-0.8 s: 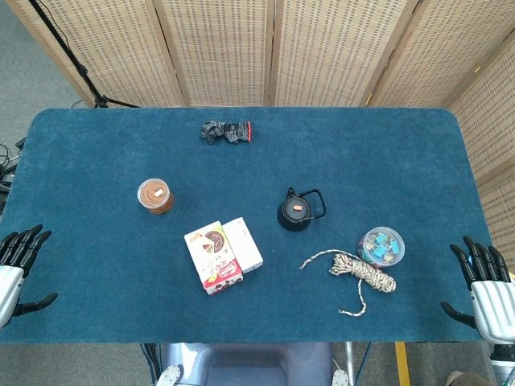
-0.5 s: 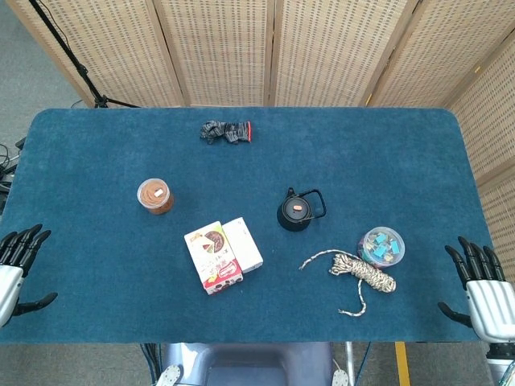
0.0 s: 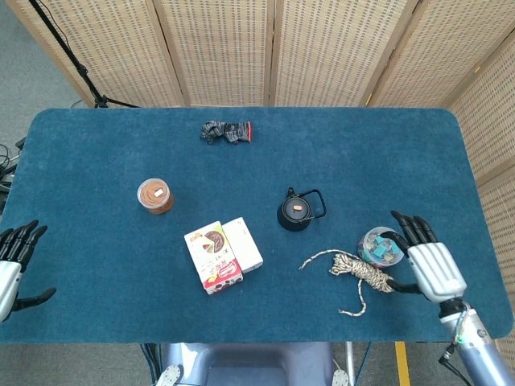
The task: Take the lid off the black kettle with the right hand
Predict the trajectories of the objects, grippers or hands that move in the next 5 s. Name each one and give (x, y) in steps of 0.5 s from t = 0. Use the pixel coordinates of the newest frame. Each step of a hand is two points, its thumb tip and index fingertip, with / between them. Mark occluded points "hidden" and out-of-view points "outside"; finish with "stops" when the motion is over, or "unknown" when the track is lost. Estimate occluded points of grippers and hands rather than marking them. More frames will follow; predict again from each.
black kettle lid with orange knob: (297, 209) (297, 209) (297, 209) (297, 209) (297, 209) (297, 209) (297, 209) (297, 209) (294, 207) (290, 220) (286, 237)
left robot hand: (56, 289)/(47, 227) (56, 288)/(47, 225) (55, 286)/(47, 224) (53, 286)/(44, 223) (52, 286)/(42, 222) (51, 285)/(39, 221) (51, 285)/(39, 220) (49, 285)/(38, 220) (50, 285)/(39, 220) (51, 286)/(41, 222) (53, 288)/(44, 223)
right robot hand: (388, 281)/(381, 235) (323, 247)/(317, 213) (299, 223)/(295, 199) (300, 217)/(297, 201) (300, 213)/(298, 203) (299, 212)/(298, 203) (299, 212)/(298, 204) (299, 212)/(297, 204) (297, 210)/(294, 202) (293, 223)/(290, 214) (289, 240)/(285, 232)

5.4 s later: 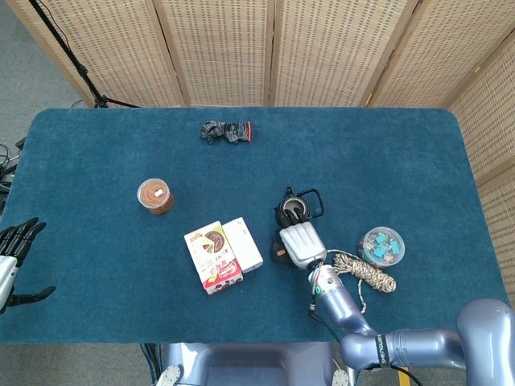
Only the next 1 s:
right robot hand: (284, 256)/(279, 248) (296, 251)/(286, 217) (369, 243)/(358, 188)

